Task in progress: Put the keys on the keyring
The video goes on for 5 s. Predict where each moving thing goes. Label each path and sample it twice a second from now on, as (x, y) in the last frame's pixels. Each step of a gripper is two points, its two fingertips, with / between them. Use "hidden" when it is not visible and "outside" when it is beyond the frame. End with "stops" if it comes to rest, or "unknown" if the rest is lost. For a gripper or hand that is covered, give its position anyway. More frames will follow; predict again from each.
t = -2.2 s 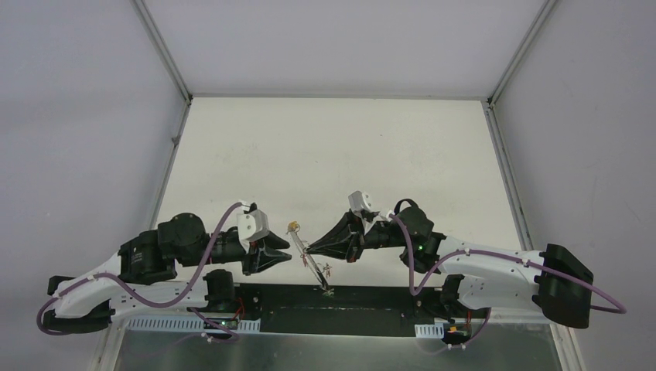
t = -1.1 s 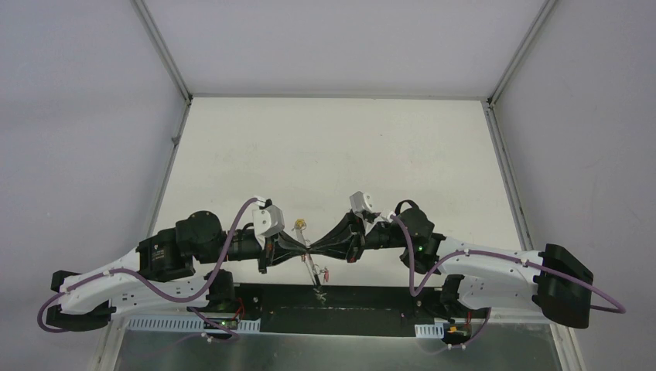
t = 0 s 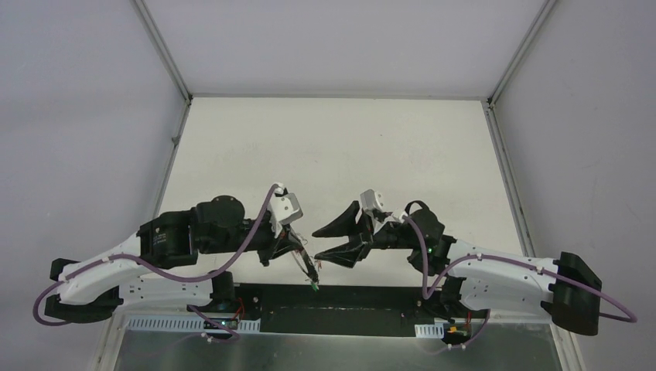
key with red tag: (296, 253) (296, 249) (294, 242) (295, 217) (297, 216) (298, 216) (300, 216) (301, 217) (295, 219) (291, 220) (290, 222)
robot's left gripper: (304, 244)/(304, 244) (305, 239)/(305, 239) (301, 239)/(301, 239) (298, 240)/(298, 240) (297, 243)/(297, 243) (298, 244)/(298, 244) (300, 246)/(300, 246) (302, 248)/(302, 248) (301, 250)/(301, 250) (298, 252)/(298, 252) (297, 255)/(297, 255)
robot's right gripper: (314, 254)/(312, 235) (310, 253)/(311, 234) (303, 263)/(304, 249) (302, 253)/(303, 251) stops

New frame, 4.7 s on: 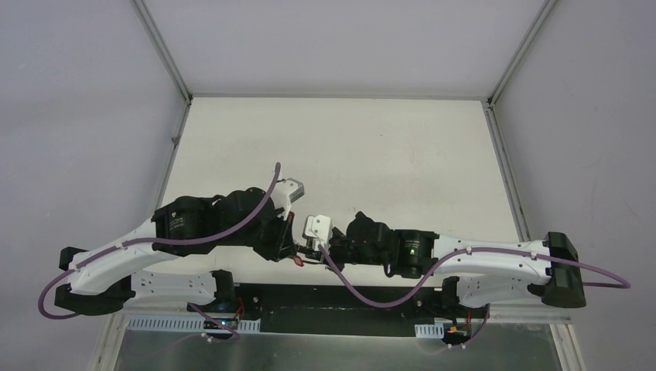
large metal keyring with tagged keys: (303, 250) (299, 250) (300, 258) (300, 262) (300, 261) (303, 261) (307, 258) (312, 255) (318, 251) (323, 247) (326, 243)
key with red tag: (290, 220) (291, 224) (293, 228) (292, 251) (295, 266) (300, 266) (304, 262) (308, 255) (313, 248) (318, 244) (323, 243)
robot's left gripper: (298, 254)/(298, 254) (296, 256)/(296, 256) (296, 260)/(296, 260) (296, 257)/(296, 257) (298, 261)/(298, 261) (302, 262)/(302, 262) (302, 262)/(302, 262) (295, 245)/(298, 258) (310, 247)/(311, 255) (325, 248)/(325, 248) (309, 239)/(311, 256)
robot's right gripper: (306, 252)/(307, 250) (307, 252)/(307, 250) (304, 257)/(308, 233) (305, 265)/(305, 253) (306, 260)/(305, 251) (303, 263)/(302, 251) (300, 258)/(300, 258) (308, 253)/(308, 253) (315, 240)/(315, 240) (316, 237)/(316, 237) (323, 227)/(323, 227)

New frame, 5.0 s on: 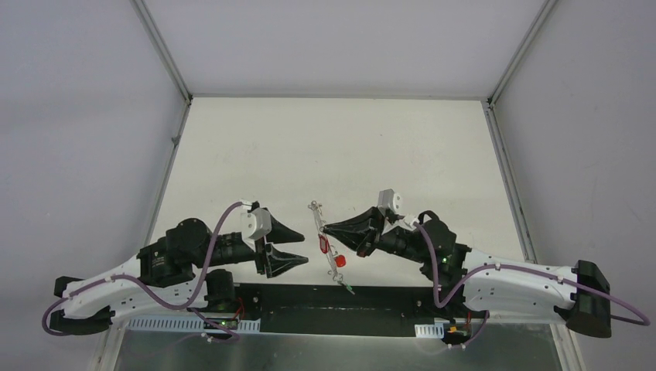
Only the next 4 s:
large metal keyring with tagged keys: (326, 243) (334, 239) (341, 233) (343, 226) stops
key with red tag: (324, 243) (328, 247) (329, 222) (333, 204) stops
robot's left gripper: (306, 237)/(309, 257) (299, 225)/(316, 252) (310, 220)/(332, 243) (288, 209)/(314, 220) (253, 200)/(280, 199) (234, 191)/(263, 194) (234, 178)/(261, 181) stops
robot's right gripper: (324, 227)/(324, 227) (332, 226)/(332, 226) (334, 205)/(334, 205) (336, 186)/(355, 177) (390, 187)/(418, 183) (408, 196)/(437, 194) (414, 182)/(442, 183) (411, 179)/(440, 178) (423, 177)/(451, 178)

